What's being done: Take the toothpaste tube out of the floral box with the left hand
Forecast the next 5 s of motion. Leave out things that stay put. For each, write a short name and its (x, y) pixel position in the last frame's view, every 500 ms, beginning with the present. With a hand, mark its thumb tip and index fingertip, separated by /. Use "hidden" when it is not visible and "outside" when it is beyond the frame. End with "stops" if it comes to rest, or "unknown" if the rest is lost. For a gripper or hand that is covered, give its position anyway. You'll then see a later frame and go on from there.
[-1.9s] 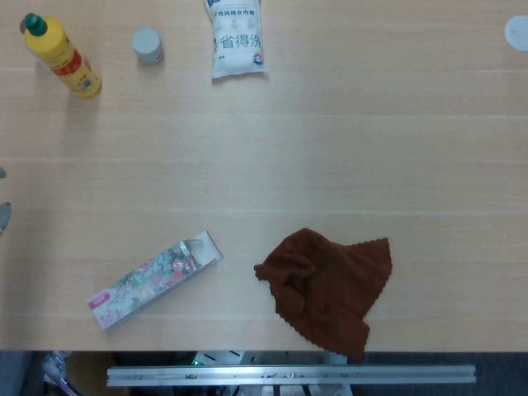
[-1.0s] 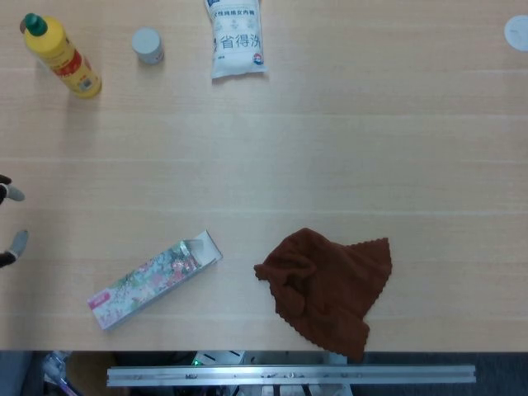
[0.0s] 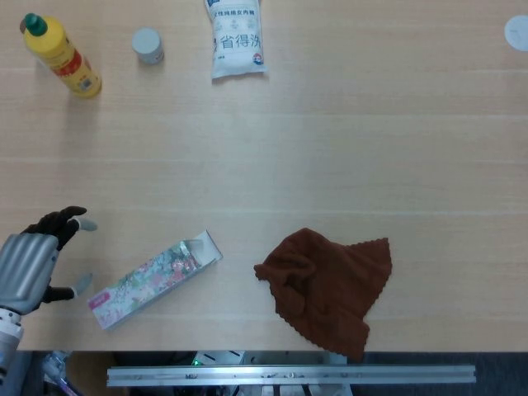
left robot hand: (90, 276)/(96, 227) (102, 281)/(107, 235) (108, 286)/(114, 240) (115, 293)/(122, 245) (126, 301)/(134, 252) (134, 309)/(142, 261) (137, 312)/(145, 263) (139, 316)/(145, 260) (140, 318)/(144, 259) (139, 316)/(143, 258) (137, 314)/(142, 263)

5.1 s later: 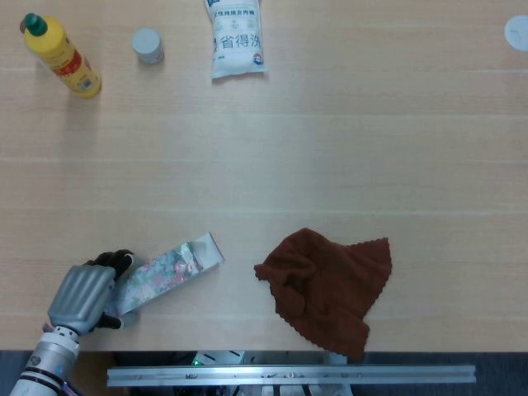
floral toothpaste box: (155, 280) (159, 275) (153, 255) (134, 215) (120, 187) (109, 181) (81, 151) (106, 177) (130, 201) (134, 205) (134, 205)
white toothpaste tube: hidden hidden hidden hidden hidden hidden (200, 139) (203, 130) stops
left robot hand: (137, 314)/(142, 264) (138, 309)/(140, 259) (127, 289)/(135, 240) (103, 246)/(116, 199) (91, 219)/(104, 170) (76, 206)/(97, 168) (59, 174)/(91, 151) (79, 206)/(95, 164) (92, 224)/(103, 165) (86, 209)/(91, 144) (54, 186)/(50, 145)

